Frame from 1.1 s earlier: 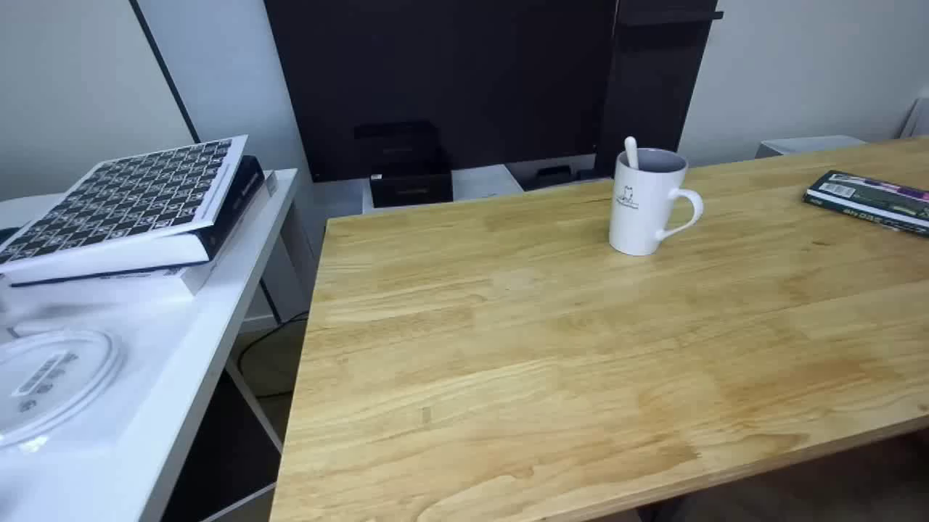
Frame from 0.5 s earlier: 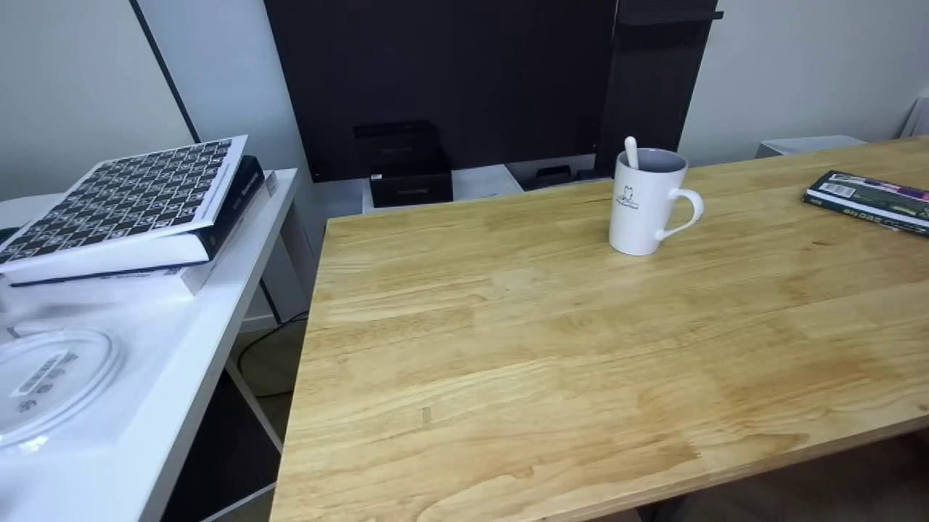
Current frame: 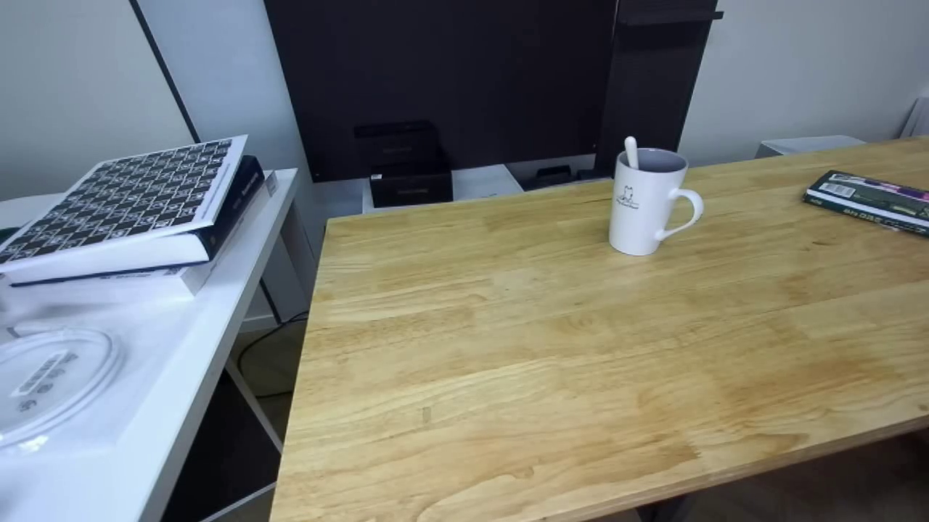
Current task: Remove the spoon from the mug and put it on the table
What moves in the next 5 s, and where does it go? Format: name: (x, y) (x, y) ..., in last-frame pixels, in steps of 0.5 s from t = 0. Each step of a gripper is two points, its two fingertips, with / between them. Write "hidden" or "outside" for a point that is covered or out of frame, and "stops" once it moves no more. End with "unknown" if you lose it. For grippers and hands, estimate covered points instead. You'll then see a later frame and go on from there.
white-handled metal spoon: (637, 190) (637, 190) (637, 190) (637, 190) (637, 190) (637, 190) (637, 190) (636, 189) (634, 186) (633, 179) (633, 151)
black robot gripper: outside (862, 72)/(855, 67) (723, 110)/(724, 97) (662, 143)/(662, 122) (629, 162)/(635, 140) (618, 169)/(620, 148) (637, 169)/(621, 149) (639, 167)/(620, 148) (635, 159)/(620, 144) (635, 142)/(625, 137) (639, 113)/(630, 109)

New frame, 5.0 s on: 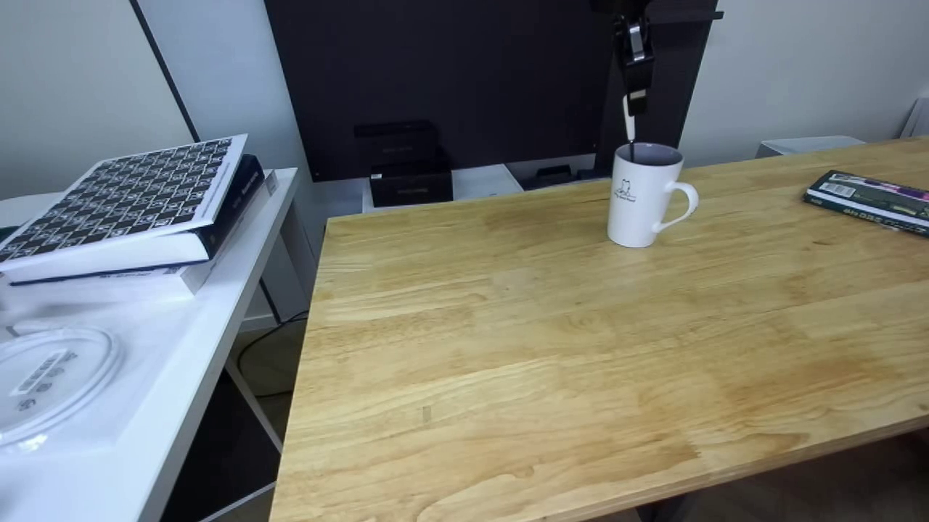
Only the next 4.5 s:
white-handled metal spoon: (633, 151) (652, 96) (672, 42) (754, 90) (800, 185) (807, 241) (782, 272) (759, 291) stops
black robot gripper: (639, 113)/(630, 109) (658, 57)/(650, 54) (678, 0)/(669, 0) (757, 42)/(748, 41) (795, 140)/(785, 137) (795, 205)/(785, 200) (756, 236)/(747, 219) (726, 208)/(708, 192) (724, 127)/(683, 135) (723, 73)/(666, 97)

